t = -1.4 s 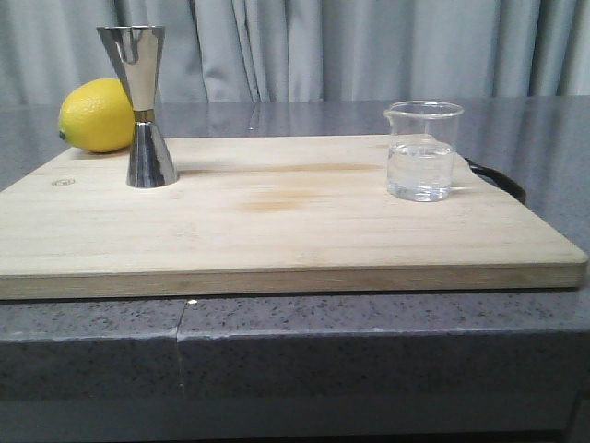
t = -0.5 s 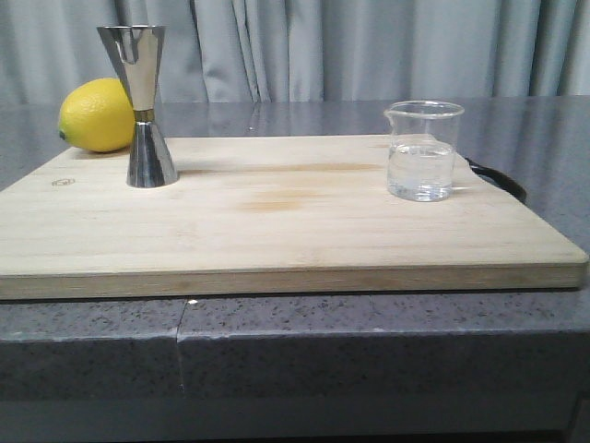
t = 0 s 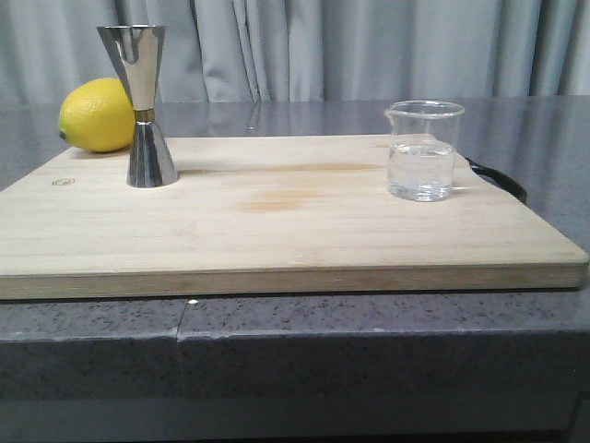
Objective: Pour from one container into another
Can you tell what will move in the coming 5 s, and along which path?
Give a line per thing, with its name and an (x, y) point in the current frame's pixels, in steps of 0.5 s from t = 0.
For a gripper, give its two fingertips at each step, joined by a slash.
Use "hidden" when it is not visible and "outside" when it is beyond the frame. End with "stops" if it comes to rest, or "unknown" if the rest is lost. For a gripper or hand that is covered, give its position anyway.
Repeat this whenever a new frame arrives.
robot's left gripper: outside outside outside outside outside outside outside (56, 81)/(62, 70) (114, 97)/(121, 94) (162, 108)/(174, 103) (166, 108)/(173, 106)

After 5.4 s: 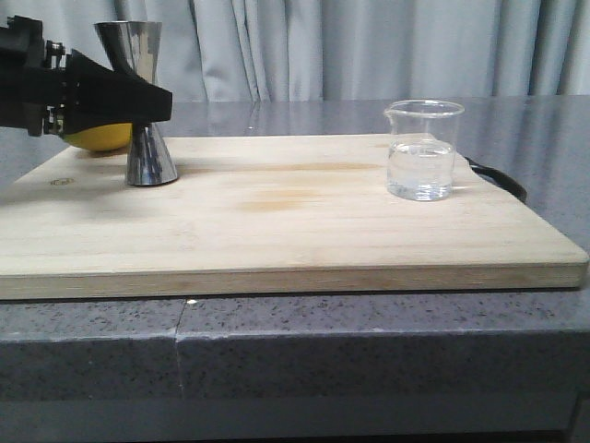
steel double-cone jigger: (140, 103) (149, 78) (169, 57) (185, 41) stops
small clear glass beaker: (422, 150) (422, 150) (422, 150) (422, 150) (422, 150) (422, 150) (422, 150) (422, 150) (421, 150) (417, 147) (405, 63)
robot's left gripper: (167, 108)/(171, 106) (181, 78)/(185, 77) (214, 37)/(218, 36) stops
robot's right gripper: outside outside outside outside outside outside (433, 82)/(510, 71) (387, 120)/(456, 112) (367, 156)/(434, 143) (382, 148)/(422, 141) (374, 60)/(415, 56)

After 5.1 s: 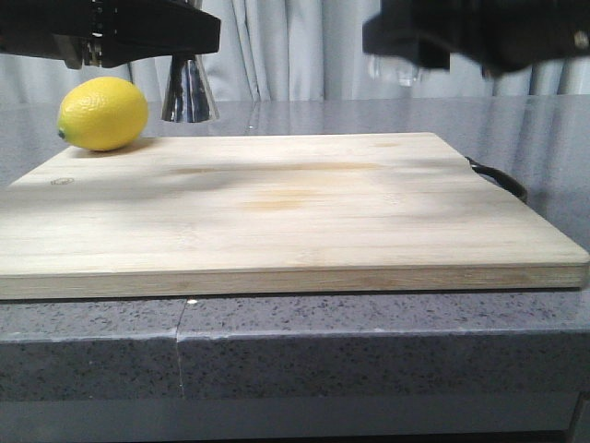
robot's right gripper: (371, 30)/(412, 27) outside outside outside outside outside outside outside outside outside outside

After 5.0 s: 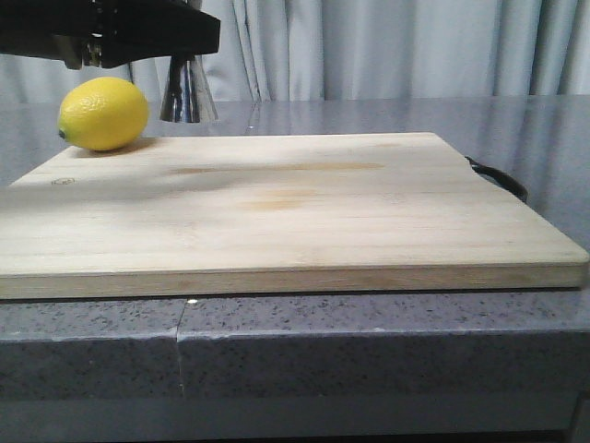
steel double-cone jigger: (184, 41) (184, 41) (184, 41) (184, 41) (184, 41) (184, 41) (184, 41) (184, 41) (187, 47) (200, 78) (207, 97)
small clear glass beaker: hidden hidden hidden (429, 74) (414, 104) (402, 127) stops
robot's left gripper: (214, 38)/(218, 37) (214, 38)/(218, 37) (214, 38)/(218, 37) (214, 38)/(218, 37) (214, 38)/(218, 37) (214, 38)/(218, 37) (214, 38)/(218, 37) (214, 38)/(218, 37) (219, 39)/(222, 38) (231, 74)/(235, 74) (235, 108)/(238, 108)
robot's right gripper: outside outside (420, 18)/(464, 16) (388, 81)/(430, 77) (376, 127)/(416, 121) (365, 126)/(427, 119) (382, 81)/(452, 75) (464, 33)/(542, 32) (485, 10)/(565, 11) stops

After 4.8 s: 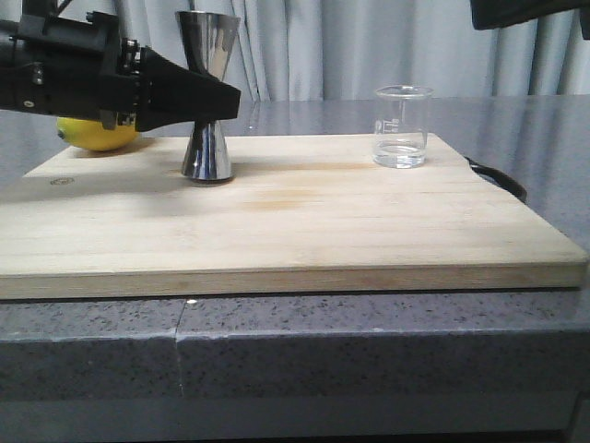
robot's left gripper: (234, 104)/(238, 104) (235, 109)/(239, 109) (235, 112)/(239, 113) (234, 122)/(238, 125) (211, 124)/(214, 128) (40, 57)/(40, 65) outside outside outside outside outside
robot's right gripper: (484, 11)/(565, 11) (484, 11)/(565, 11) (484, 11)/(565, 11) (485, 11)/(565, 11) (533, 11)/outside outside outside outside outside outside outside

